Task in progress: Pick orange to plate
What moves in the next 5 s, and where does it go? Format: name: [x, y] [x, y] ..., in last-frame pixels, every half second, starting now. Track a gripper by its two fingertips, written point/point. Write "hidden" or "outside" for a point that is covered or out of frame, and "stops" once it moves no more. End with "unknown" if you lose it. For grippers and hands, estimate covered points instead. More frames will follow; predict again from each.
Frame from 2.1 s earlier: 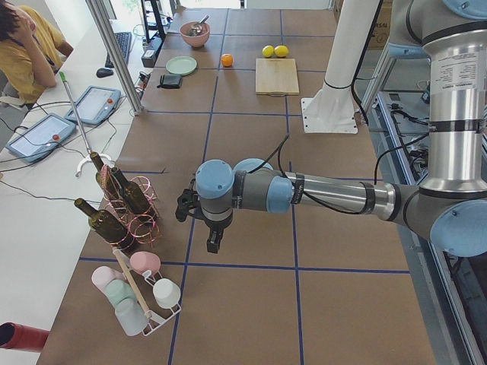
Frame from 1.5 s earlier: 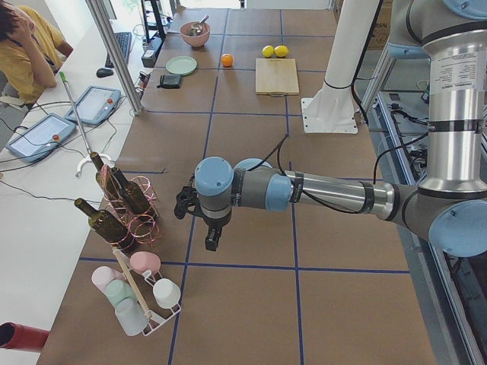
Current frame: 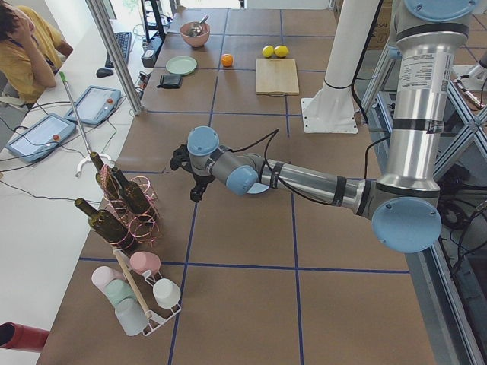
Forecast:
light blue plate: [253, 176] [253, 176] [253, 176] [253, 176] [252, 172] [249, 164] [240, 142] [231, 120] [228, 110] stops
robot's left gripper: [205, 198]/[215, 179] [231, 198]/[235, 179] [242, 197]/[244, 182] [247, 198]/[248, 187] [249, 194]/[249, 193] [242, 179]/[242, 178] [220, 153]/[220, 153] [222, 128]/[222, 128] [228, 124]/[228, 123] [225, 130]/[227, 118] [203, 143]/[212, 129]

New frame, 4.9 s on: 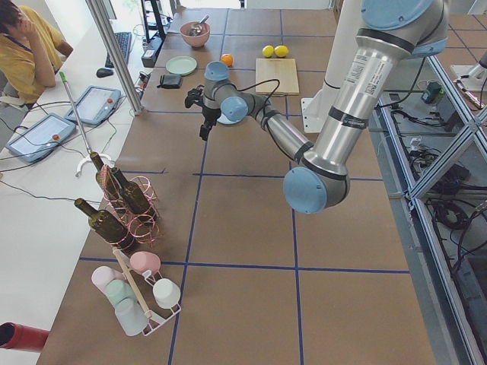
orange: [227, 60] [227, 60] [227, 60] [227, 60] [227, 60] [227, 60] [227, 60] [227, 62] [226, 79] [226, 96] [226, 107]
robot's left gripper: [206, 140]/[214, 126] [192, 200]/[207, 182] [214, 259]/[225, 233] [220, 269]/[230, 243] stops
robot's right gripper: [243, 11]/[241, 6] [241, 12]/[239, 6] [237, 17]/[235, 11] [231, 35]/[229, 28] [224, 56]/[223, 49] [226, 63]/[224, 56] [228, 67]/[225, 60] [225, 70]/[223, 64] [220, 84]/[220, 77] [218, 105]/[219, 97] [225, 115]/[226, 106]

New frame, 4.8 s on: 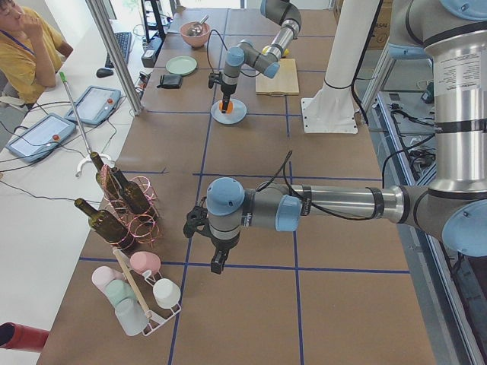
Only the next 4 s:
robot's left gripper: [220, 269]/[230, 242] [220, 269]/[230, 242] [220, 269]/[230, 243] [222, 273]/[232, 247] [224, 267]/[231, 239] [221, 260]/[229, 234] [218, 257]/[227, 231] [216, 253]/[225, 226] [216, 252]/[225, 226]
robot's right gripper: [222, 113]/[224, 104] [226, 116]/[227, 107] [223, 112]/[224, 101] [210, 73]/[209, 63] [213, 29]/[210, 22] [232, 10]/[229, 4] [246, 9]/[244, 3] stops

